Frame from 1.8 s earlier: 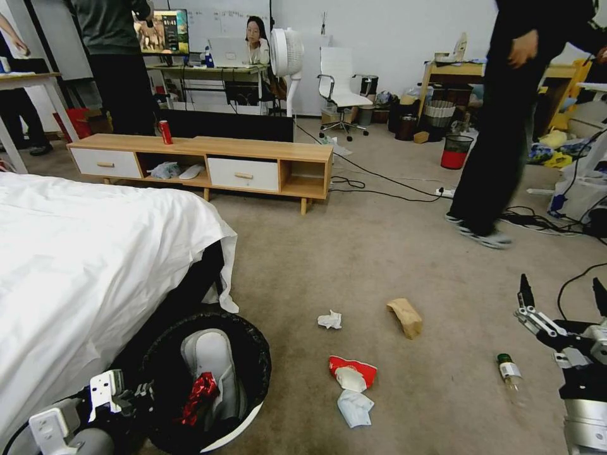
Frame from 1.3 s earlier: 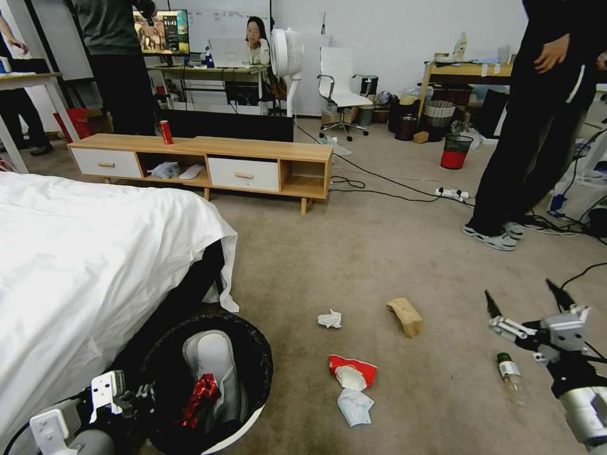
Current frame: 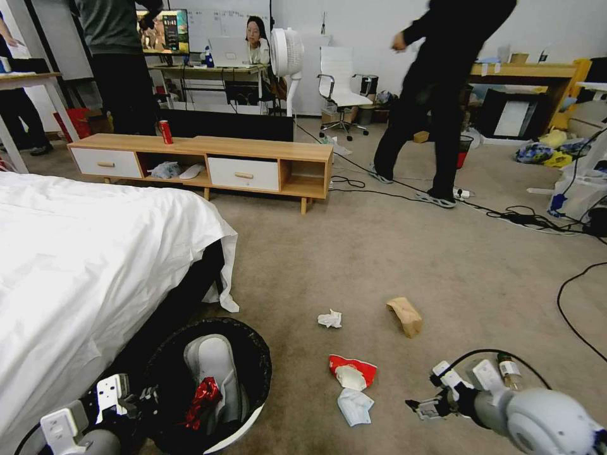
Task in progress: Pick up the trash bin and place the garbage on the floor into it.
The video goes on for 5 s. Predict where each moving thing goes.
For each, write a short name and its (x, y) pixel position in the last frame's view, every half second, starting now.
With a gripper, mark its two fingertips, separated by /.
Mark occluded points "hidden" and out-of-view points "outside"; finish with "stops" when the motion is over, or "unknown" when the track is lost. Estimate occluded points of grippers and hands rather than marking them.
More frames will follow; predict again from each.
light blue face mask: (356, 408) (356, 408) (356, 408) (356, 408) (356, 408) (356, 408) (356, 408) (355, 407) (352, 405) (351, 400) (352, 395)
right gripper: (406, 401)/(433, 377) (377, 395)/(399, 373) (355, 409)/(374, 385) (354, 402)/(371, 380) (346, 400)/(363, 380) (332, 402)/(350, 382) (331, 408)/(345, 388) (343, 414)/(354, 396) (347, 412)/(355, 399) (355, 406)/(359, 400) (362, 398)/(364, 395)

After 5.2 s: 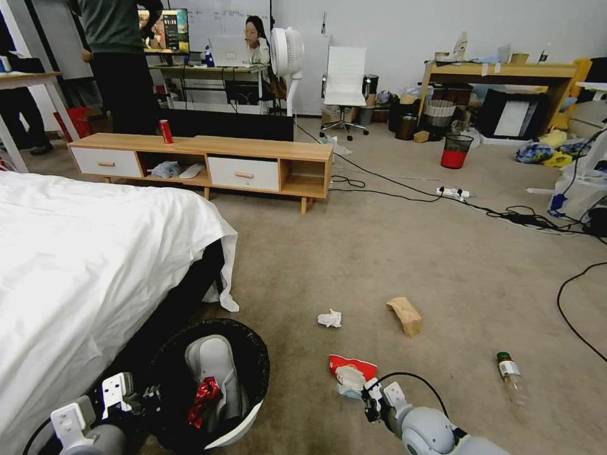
trash bin with black liner: (207, 386) (208, 386) (211, 385) (213, 384) (216, 384) stops
light blue face mask: (353, 392) (352, 393) (363, 389) (357, 347) (348, 302) (286, 294) (225, 304) (203, 332) (209, 368) (217, 386) (225, 404)
left gripper: (160, 395)/(164, 398) (161, 396)/(165, 399) (164, 394)/(168, 397) (166, 393)/(170, 396) (168, 391)/(172, 394) (170, 389)/(174, 392) (170, 387)/(174, 390) stops
right gripper: (362, 395)/(365, 392) (361, 396)/(364, 392) (370, 391)/(373, 389) (367, 351)/(370, 348) (361, 307)/(364, 305) (302, 297)/(305, 294) (243, 304)/(246, 301) (214, 321)/(225, 315) (209, 338)/(229, 329) (223, 331)/(236, 317) (238, 324)/(243, 305)

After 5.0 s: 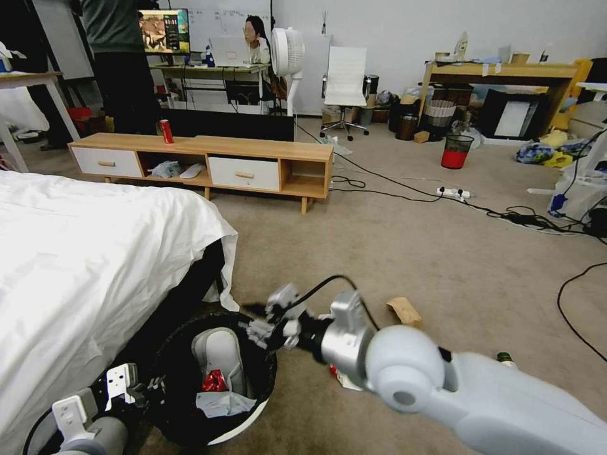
right gripper: (238, 324)/(243, 305) (325, 284)/(351, 269) (376, 276)/(412, 261) (376, 313)/(403, 298) (376, 350)/(395, 335) (369, 375)/(383, 359) (355, 380)/(369, 363) (341, 382)/(353, 366) (329, 385)/(341, 369) (338, 388)/(349, 372) (350, 382)/(359, 370)

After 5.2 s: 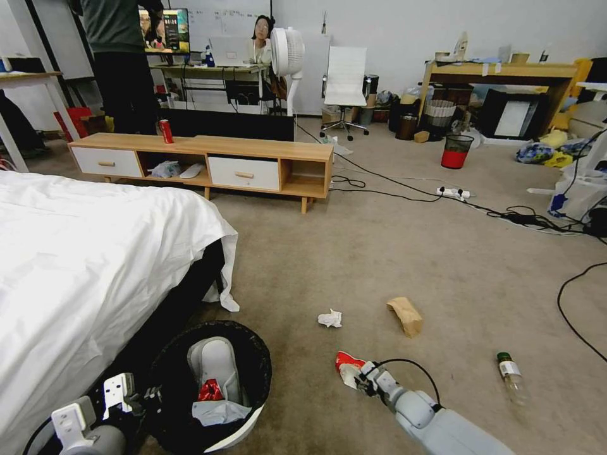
trash bin with black liner: (209, 388) (210, 388) (211, 388) (213, 388) (217, 386) (221, 384) (224, 382) (222, 379) stops
light blue face mask: (221, 412) (222, 413) (223, 413) (224, 414) (228, 412) (231, 409) (233, 407) (232, 404) stops
red and white paper bag: (357, 371) (355, 370) (357, 371) (362, 366) (331, 331) (300, 296) (269, 273) (239, 300) (210, 326) (213, 338) (223, 349)
left gripper: (161, 397)/(165, 400) (162, 397)/(166, 400) (163, 398)/(167, 401) (166, 398)/(170, 400) (169, 395)/(173, 398) (173, 392)/(176, 395) (175, 389)/(179, 392) (174, 387)/(177, 390) stops
right gripper: (355, 379)/(363, 369) (339, 377)/(344, 370) (341, 379)/(346, 373) (345, 372)/(350, 366) (316, 336)/(321, 331) (286, 301)/(292, 296) (257, 277)/(262, 273) (227, 303)/(232, 299) (197, 329)/(202, 325) (201, 342)/(206, 337) (210, 351)/(217, 345)

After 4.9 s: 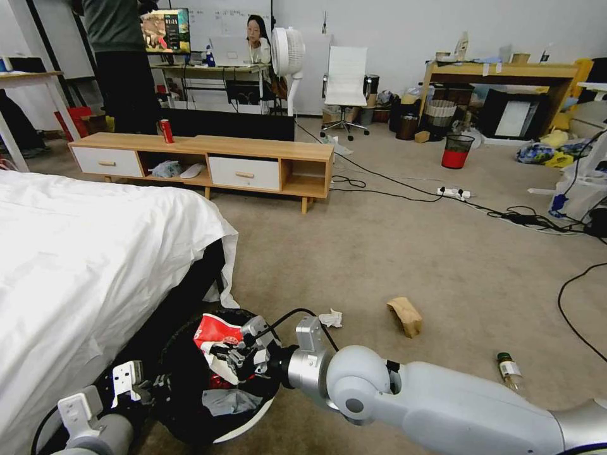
trash bin with black liner: (219, 376) (219, 377) (218, 378) (218, 378) (216, 378) (210, 380) (203, 383) (205, 382) (210, 381) stops
light blue face mask: (231, 402) (230, 404) (229, 406) (228, 409) (224, 409) (218, 411) (214, 414) (216, 415) (221, 415) stops
red and white paper bag: (223, 346) (226, 361) (229, 376) (231, 391) (229, 390) (223, 391) (219, 394) (221, 393) (226, 394) stops
left gripper: (172, 384)/(175, 387) (171, 385)/(175, 387) (170, 385)/(174, 388) (170, 386)/(174, 389) (167, 386)/(170, 389) (159, 388)/(163, 391) (152, 391)/(156, 394) (154, 391)/(158, 394) (160, 392)/(164, 395) stops
right gripper: (211, 350)/(216, 345) (209, 356)/(218, 343) (207, 362)/(220, 340) (205, 368)/(222, 337) (253, 284)/(277, 259) (372, 182)/(415, 172) (511, 150)/(560, 151) (559, 194)/(606, 201) (536, 239)/(606, 245) (535, 249)/(606, 254) (532, 249)/(604, 254)

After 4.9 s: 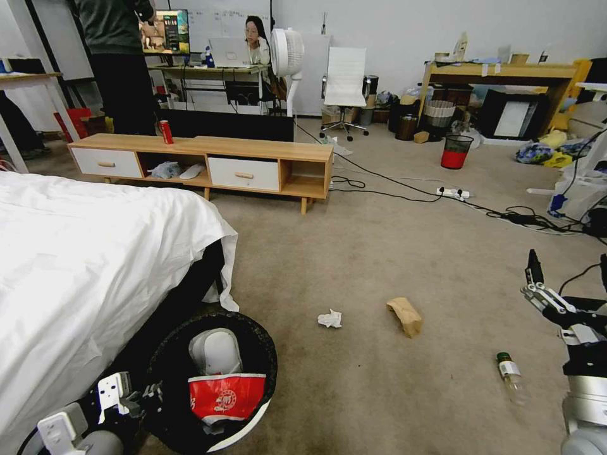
trash bin with black liner: (212, 383) (210, 382) (207, 383) (204, 384) stops
light blue face mask: (223, 417) (221, 416) (219, 417) (216, 418) (216, 418) (217, 420) (214, 420) stops
right gripper: (532, 249)/(604, 254) (531, 249)/(603, 254) (529, 251)/(604, 256) (529, 253)/(605, 258) (532, 255)/(606, 260) (533, 257)/(606, 263) (533, 257)/(603, 263) (531, 257)/(600, 264) (519, 282)/(581, 285) (506, 307)/(562, 306) (496, 327)/(547, 323)

